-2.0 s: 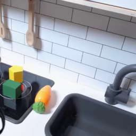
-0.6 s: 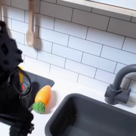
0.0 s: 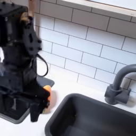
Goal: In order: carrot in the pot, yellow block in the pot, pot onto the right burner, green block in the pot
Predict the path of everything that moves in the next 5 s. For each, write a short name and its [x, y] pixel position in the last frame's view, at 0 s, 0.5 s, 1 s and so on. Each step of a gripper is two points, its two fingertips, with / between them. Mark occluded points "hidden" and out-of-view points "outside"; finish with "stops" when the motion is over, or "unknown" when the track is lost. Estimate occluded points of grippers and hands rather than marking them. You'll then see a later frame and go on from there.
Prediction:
orange toy carrot: [42, 99] [42, 99] [42, 99] [42, 99] [41, 99] [39, 100] [33, 92] [18, 79] hidden hidden hidden
gripper: [19, 110]/[42, 118] [31, 101]/[52, 107] [39, 97]/[58, 102] [43, 98]/[60, 102] [39, 101]/[56, 105] [40, 101]/[52, 104] [37, 95]/[50, 98] [21, 81]/[35, 84] [1, 65]/[16, 67] outside outside

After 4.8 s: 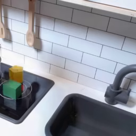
gripper: outside outside outside outside outside outside outside outside outside/[6, 58] outside/[13, 61] outside/[18, 62]

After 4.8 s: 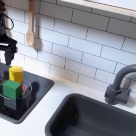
gripper: outside/[16, 62] [4, 59]/[21, 62] [4, 59]/[22, 62] [8, 61]/[25, 64] [10, 64]/[26, 68] [11, 69]/[27, 73] [11, 73]/[26, 76] [11, 72]/[27, 75] [12, 72]/[27, 76] stops

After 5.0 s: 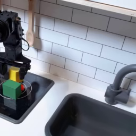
yellow block: [16, 74] [16, 74] [16, 75] [16, 75] [17, 76] [18, 76] [12, 66] [6, 56] [1, 50] hidden hidden
gripper: [13, 73]/[28, 77] [13, 74]/[28, 78] [13, 76]/[28, 79] [17, 75]/[27, 78] [18, 78]/[27, 80] [19, 78]/[29, 80] [15, 67]/[25, 69] [5, 60]/[15, 61] outside/[8, 51] outside/[1, 47] outside

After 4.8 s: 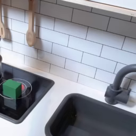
gripper: outside outside outside outside outside outside outside outside/[0, 52] outside/[7, 59] outside/[9, 63] outside/[8, 65]

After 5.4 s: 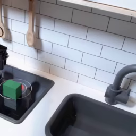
orange toy carrot: hidden hidden hidden hidden hidden hidden hidden hidden hidden [2, 75] [4, 77]
silver metal pot: [0, 67] hidden hidden hidden hidden hidden hidden hidden [1, 74] [2, 75] [4, 76]
green block: [12, 89] [12, 89] [12, 89] [12, 89] [12, 89] [12, 89] [12, 89] [12, 89] [12, 89] [13, 90] [16, 93]
gripper: outside/[8, 67] outside/[8, 71] outside/[7, 75] outside/[3, 76] [1, 78]/[2, 79] [1, 80]/[2, 80] [3, 80]/[3, 80] [12, 80]/[13, 80] [18, 80]/[18, 80] [24, 83]/[25, 84] [29, 85]/[29, 85]

